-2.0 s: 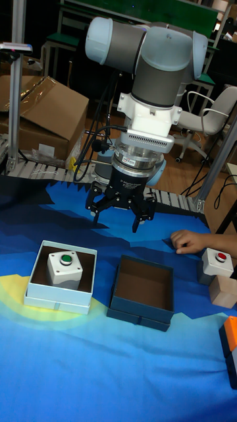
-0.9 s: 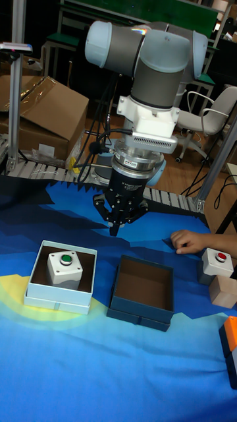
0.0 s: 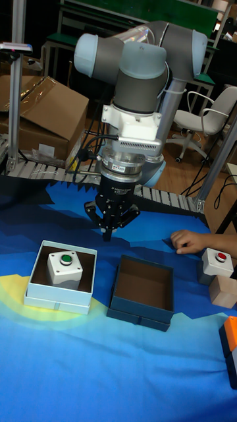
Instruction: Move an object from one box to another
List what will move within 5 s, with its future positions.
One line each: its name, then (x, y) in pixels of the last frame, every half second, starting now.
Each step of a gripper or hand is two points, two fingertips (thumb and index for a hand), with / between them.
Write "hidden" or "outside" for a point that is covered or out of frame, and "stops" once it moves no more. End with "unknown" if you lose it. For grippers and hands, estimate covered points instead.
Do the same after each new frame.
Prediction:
white switch box with green button: (64, 273) (64, 273) (64, 273) (64, 273) (64, 273) (64, 273) (65, 273) (71, 272) (76, 272) (95, 266) (115, 260)
light blue open box: (61, 278) (61, 278) (61, 278) (61, 278) (61, 278) (61, 278) (61, 278) (61, 278) (61, 278) (65, 278) (69, 278)
dark blue open box: (142, 293) (142, 293) (142, 293) (142, 293) (142, 293) (142, 293) (142, 293) (142, 293) (142, 293) (143, 289) (144, 285)
black two-finger gripper: (105, 241)/(108, 241) (100, 238)/(103, 239) (99, 238)/(102, 238) (81, 245)/(84, 245) (62, 251)/(71, 250) (53, 256)/(75, 253) (46, 261)/(80, 256) (53, 265)/(87, 261) (59, 268)/(93, 266) (79, 263)/(113, 262) (99, 257)/(133, 258)
human hand: (177, 252)/(176, 248) (177, 252)/(176, 248) (177, 252)/(176, 248) (177, 252)/(176, 248) (177, 252)/(176, 248) (177, 252)/(176, 248) (177, 252)/(176, 248) (177, 252)/(176, 248) (177, 252)/(176, 248) (173, 255)/(169, 252) (169, 258)/(162, 257)

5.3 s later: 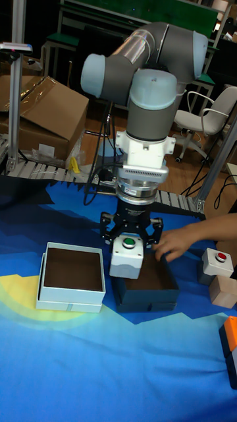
white switch box with green button: (127, 257) (118, 254) (110, 251) (120, 258) (130, 266) (123, 269) (117, 273) stops
light blue open box: (71, 278) (71, 278) (71, 278) (59, 277) (47, 275) stops
dark blue open box: (144, 282) (142, 281) (140, 280) (132, 281) (125, 282) (124, 282) stops
black two-finger gripper: (111, 253)/(145, 255) (102, 250)/(136, 252) (92, 248)/(127, 249) (103, 255)/(137, 257) (114, 263)/(148, 264) (111, 263)/(144, 262) (108, 263)/(142, 260) (110, 261)/(136, 259) (98, 257)/(116, 255) (83, 252)/(92, 251) (70, 247)/(74, 248)
human hand: (167, 260)/(158, 260) (165, 259)/(157, 260) (164, 258)/(157, 260) (160, 262)/(153, 262) (156, 265)/(150, 264) (162, 260)/(158, 258) (167, 256)/(165, 253) (167, 257)/(165, 253) stops

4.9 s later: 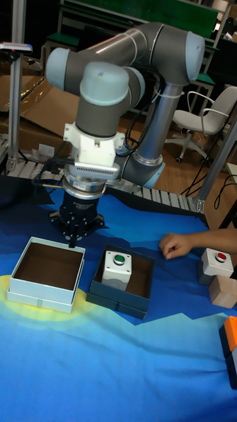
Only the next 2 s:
black two-finger gripper: (70, 247)/(74, 248) (81, 247)/(84, 248) (90, 243)/(94, 243) (94, 232)/(97, 232) (97, 220)/(101, 221)

